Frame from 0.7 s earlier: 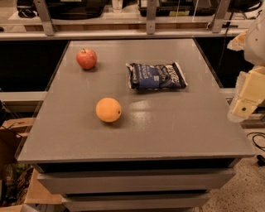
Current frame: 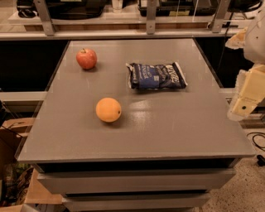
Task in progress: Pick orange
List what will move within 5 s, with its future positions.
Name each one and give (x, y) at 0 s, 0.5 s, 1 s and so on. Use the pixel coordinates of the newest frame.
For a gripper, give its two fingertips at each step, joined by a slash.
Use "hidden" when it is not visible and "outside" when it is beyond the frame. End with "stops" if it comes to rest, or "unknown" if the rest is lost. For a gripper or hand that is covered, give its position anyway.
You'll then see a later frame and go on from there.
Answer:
orange: (108, 110) (108, 110) (108, 110) (108, 110) (108, 110) (108, 110) (108, 110) (104, 108) (101, 106) (98, 102) (97, 96)
robot gripper: (227, 45)/(234, 118) (185, 45)/(210, 112) (143, 45)/(185, 106) (124, 51)/(172, 106) (105, 58)/(160, 106) (85, 76)/(144, 110) (74, 88)/(133, 114) (85, 102)/(119, 114) (87, 104)/(113, 112) (86, 99)/(111, 108) (84, 93)/(109, 102)

